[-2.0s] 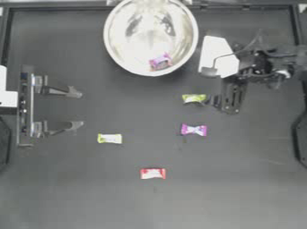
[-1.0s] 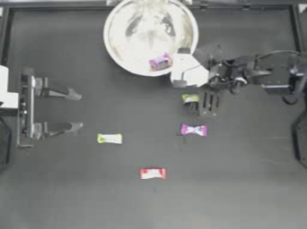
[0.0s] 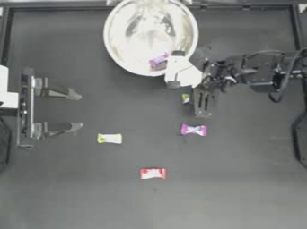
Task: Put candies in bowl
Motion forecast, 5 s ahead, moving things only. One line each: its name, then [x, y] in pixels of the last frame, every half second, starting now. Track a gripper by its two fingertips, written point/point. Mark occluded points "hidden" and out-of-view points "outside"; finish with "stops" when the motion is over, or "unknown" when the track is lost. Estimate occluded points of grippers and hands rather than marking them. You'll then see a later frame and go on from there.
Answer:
green wrapped candy: [194, 98] [190, 91] [178, 65] [164, 26] [154, 22] [136, 58] stops
left gripper: [82, 98]/[82, 125] [81, 98]/[82, 125] [81, 98]/[82, 125] [81, 96]/[82, 123] [81, 96]/[82, 123] [81, 97]/[82, 124] [81, 98]/[82, 125] [80, 101]/[81, 128] [86, 108]/[87, 134] [103, 115]/[102, 139] [109, 122]/[108, 146]
right gripper: [191, 95]/[191, 102] [188, 87]/[188, 94] [176, 63]/[177, 70] [162, 24]/[161, 33] [152, 20]/[150, 28] [155, 13]/[148, 38] [170, 49]/[164, 75] [190, 76]/[187, 104] [213, 87]/[213, 117] [229, 91]/[229, 122] [232, 91]/[232, 122]

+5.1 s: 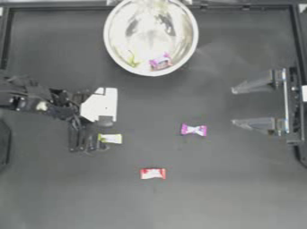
green and white wrapped candy: [110, 139] [110, 139] [110, 139] [110, 138] [113, 129] [125, 90] [138, 52] [149, 23] [152, 32] [154, 39] [153, 39]
left gripper: [109, 124]/[109, 148] [111, 126]/[110, 150] [112, 128]/[110, 149] [112, 132]/[111, 144] [115, 125]/[115, 132] [127, 87]/[127, 94] [139, 49]/[140, 56] [149, 20]/[151, 27] [150, 21]/[154, 34] [146, 19]/[152, 40] [137, 26]/[142, 49]

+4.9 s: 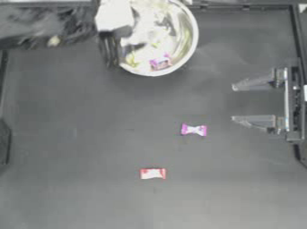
purple wrapped candy: [194, 130] [194, 130] [194, 130] [194, 130] [194, 130] [194, 130] [194, 130] [193, 131] [189, 124] [179, 98] [167, 46]
left gripper: [141, 22]/[146, 44] [118, 51]/[122, 74] [95, 80]/[97, 104] [84, 97]/[85, 121] [81, 100]/[82, 123] stops
right gripper: [232, 87]/[232, 118] [232, 91]/[233, 121] [233, 94]/[233, 124] [213, 94]/[211, 120] [199, 103]/[197, 129] [189, 112]/[188, 137] [187, 115]/[186, 139] [188, 120]/[187, 139] [185, 121]/[185, 129] [177, 95]/[177, 102] [163, 43]/[162, 51]

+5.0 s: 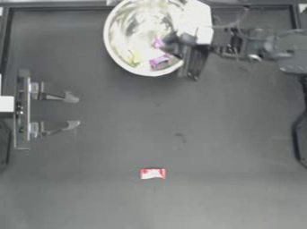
purple wrapped candy: [166, 42] [150, 25] [137, 39] [134, 42] stops
left gripper: [79, 100]/[80, 122] [79, 100]/[80, 122] [79, 100]/[80, 122] [79, 101]/[80, 123] [79, 102]/[80, 124] [78, 105]/[78, 127] [95, 112]/[96, 134] [117, 125]/[117, 148] [138, 150]/[136, 172] [149, 164]/[145, 185] [155, 166]/[152, 187]
right gripper: [162, 39]/[161, 47] [148, 22]/[146, 30] [146, 13]/[140, 35] [154, 12]/[148, 38] [183, 50]/[173, 82] [202, 87]/[201, 120] [211, 97]/[212, 131] [218, 99]/[220, 133] [226, 97]/[228, 132] [227, 97]/[229, 131] [228, 99]/[230, 133]

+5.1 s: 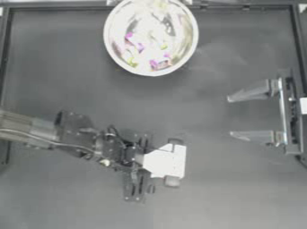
red and white wrapped candy: [153, 174] [153, 174] [153, 174] [154, 173] [154, 173] [154, 173] hidden hidden [144, 36] [142, 26] [146, 36]
left gripper: [156, 166]/[153, 187] [155, 159]/[153, 180] [155, 162]/[153, 181] [156, 164]/[154, 179] [156, 167]/[154, 178] [155, 161]/[154, 168] [152, 118]/[152, 125] [146, 76]/[147, 83] [144, 33]/[146, 40] [142, 23]/[145, 30] [147, 23]/[151, 36]

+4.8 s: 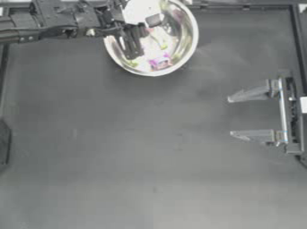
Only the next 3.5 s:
green and white wrapped candy: [159, 40] [166, 40] stops
red and white wrapped candy: [145, 28] [148, 47] stops
left gripper: [146, 25]/[148, 32] [148, 22]/[154, 41] [137, 33]/[143, 54] [121, 51]/[125, 72] [99, 73]/[101, 93] [80, 89]/[81, 108] [71, 91]/[72, 110] [65, 92]/[66, 112]
right gripper: [228, 99]/[230, 133] [228, 99]/[230, 133] [228, 99]/[230, 133] [228, 96]/[230, 130] [229, 91]/[229, 124] [229, 87]/[229, 120] [234, 85]/[234, 119] [237, 84]/[236, 118]

